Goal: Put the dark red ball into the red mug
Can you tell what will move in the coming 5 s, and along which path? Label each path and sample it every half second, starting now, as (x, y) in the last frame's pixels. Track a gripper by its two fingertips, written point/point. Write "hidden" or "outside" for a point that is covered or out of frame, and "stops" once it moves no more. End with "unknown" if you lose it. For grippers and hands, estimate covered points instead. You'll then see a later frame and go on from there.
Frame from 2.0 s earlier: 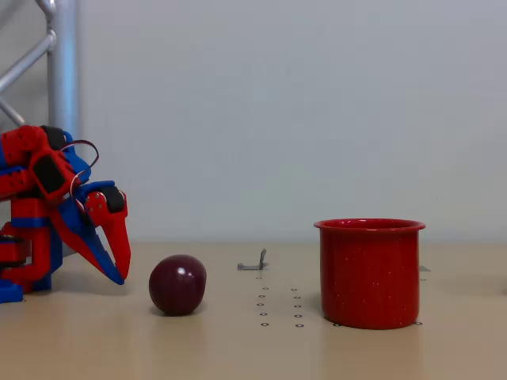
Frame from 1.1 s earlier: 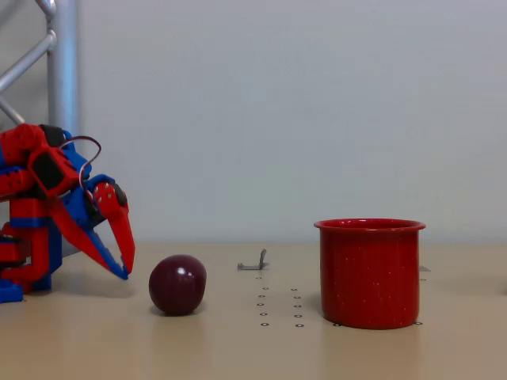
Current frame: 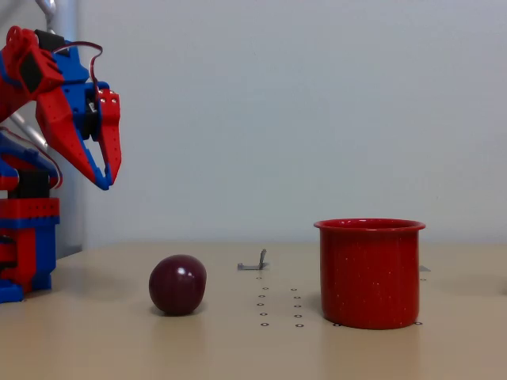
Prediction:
dark red ball: (177, 285) (177, 285) (177, 285) (177, 285) (177, 285) (177, 285) (178, 285) (179, 285) (180, 284) (212, 248) (257, 194)
gripper: (112, 190)/(112, 190) (143, 224)/(145, 223) (153, 245)/(207, 223) (152, 262)/(206, 244) (145, 264)/(207, 248) (138, 276)/(200, 260) (148, 295)/(206, 276) (149, 306)/(200, 289) (160, 304)/(205, 288) (197, 274)/(240, 256) (245, 214)/(282, 194)

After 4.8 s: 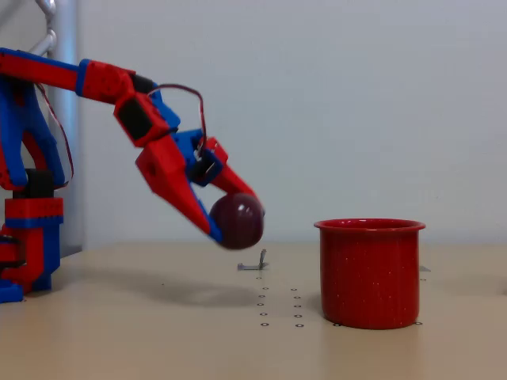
dark red ball: (236, 221) (281, 162) (325, 154) (346, 170) (359, 174) hidden hidden hidden hidden hidden hidden
gripper: (224, 241)/(265, 222) (273, 183)/(305, 163) (320, 164)/(348, 143) (339, 191)/(369, 166) (360, 173)/(389, 145) (342, 203)/(377, 177) (307, 197)/(308, 197) (215, 163)/(215, 163) (176, 211)/(176, 211) (144, 258)/(144, 258) (113, 290)/(113, 290)

